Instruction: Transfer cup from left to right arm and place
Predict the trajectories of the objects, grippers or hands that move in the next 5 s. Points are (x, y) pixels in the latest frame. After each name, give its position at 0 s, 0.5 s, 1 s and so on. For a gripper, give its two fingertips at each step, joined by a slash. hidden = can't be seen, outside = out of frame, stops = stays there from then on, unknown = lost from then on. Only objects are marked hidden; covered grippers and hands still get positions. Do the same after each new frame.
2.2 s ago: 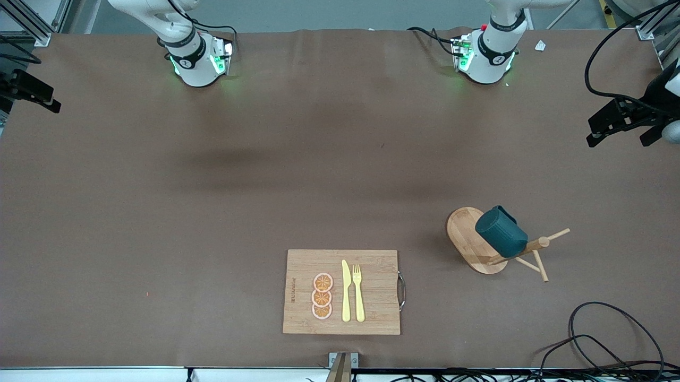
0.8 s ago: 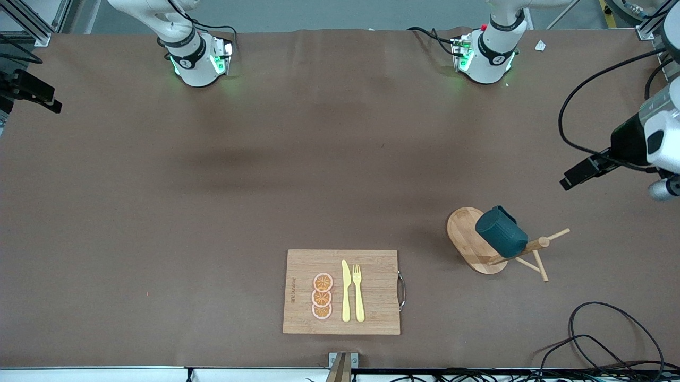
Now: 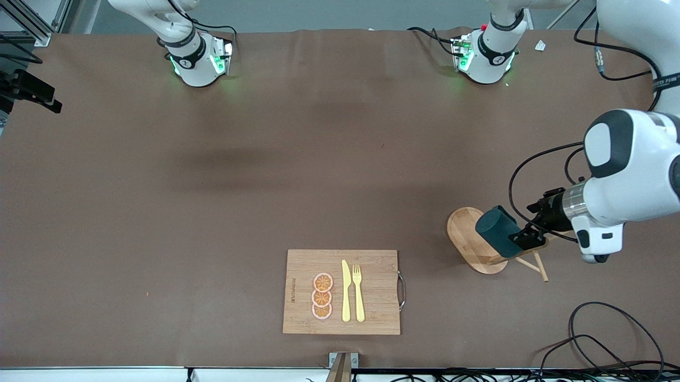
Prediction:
dark teal cup: (501, 231) (501, 231) (501, 231) (496, 231) (490, 223) (489, 208) (447, 194) (403, 181) (353, 175) (318, 170) (286, 165)
robot's left gripper: (512, 238)/(529, 211) (501, 245)/(518, 218) (498, 250)/(513, 225) (494, 250)/(507, 226) (487, 243)/(501, 219) (488, 229)/(502, 203) (452, 214)/(467, 189) (398, 198)/(417, 175) (338, 181)/(364, 166) (294, 172)/(324, 165) (269, 163)/(298, 163)

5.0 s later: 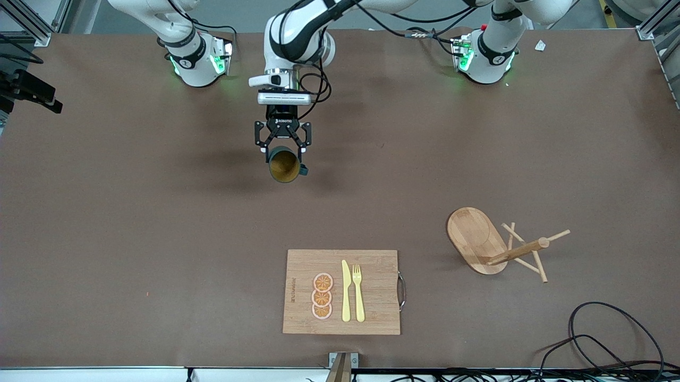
robot's left gripper: (269, 163)/(298, 163) (271, 167)/(297, 169) (279, 171)/(302, 175) (278, 169)/(302, 172) (279, 157)/(306, 157) (281, 158)/(310, 153) (321, 186)/(355, 177) (395, 226)/(430, 216) (413, 230)/(448, 222) (459, 229)/(497, 226) (532, 208)/(577, 213)
robot's right gripper: (14, 108)/(59, 109) (14, 108)/(59, 109) (10, 107)/(56, 109) (8, 108)/(54, 110) (32, 149)/(72, 152) (56, 152)/(89, 172) (147, 151)/(165, 182) (227, 149)/(227, 181) (280, 142)/(273, 169) (297, 146)/(291, 170) (298, 153)/(293, 171)

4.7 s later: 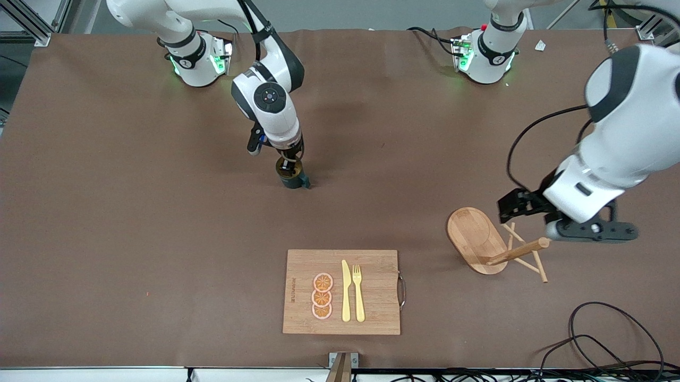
dark teal cup: (291, 172) (291, 174) (293, 176) (282, 182) (252, 191) (207, 191) (171, 192) (155, 196) stops
robot's left gripper: (499, 221)/(540, 223) (558, 190)/(604, 195) (573, 149)/(621, 153) (579, 133)/(628, 137) (578, 135)/(627, 139) (577, 139)/(626, 143) (581, 141)/(630, 145) (595, 145)/(644, 147) (591, 145)/(640, 147) stops
robot's right gripper: (298, 150)/(292, 172) (297, 158)/(295, 167) (294, 161)/(294, 163) (276, 171)/(277, 173) (241, 185)/(243, 186) (189, 194)/(190, 194) (151, 199)/(152, 198) (145, 209)/(145, 207) (147, 209)/(147, 207) (144, 209)/(145, 205) (137, 213)/(146, 189)

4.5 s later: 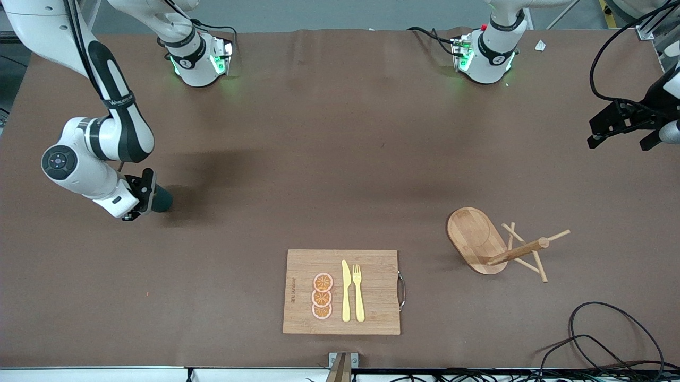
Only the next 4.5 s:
robot's right gripper: (144, 208)/(145, 205) (138, 213)/(147, 190) (109, 204)/(133, 180) (74, 184)/(111, 170) (44, 166)/(88, 163) (32, 162)/(76, 165) (30, 158)/(73, 159) (14, 137)/(59, 139) (17, 122)/(62, 124) (12, 117)/(57, 120)

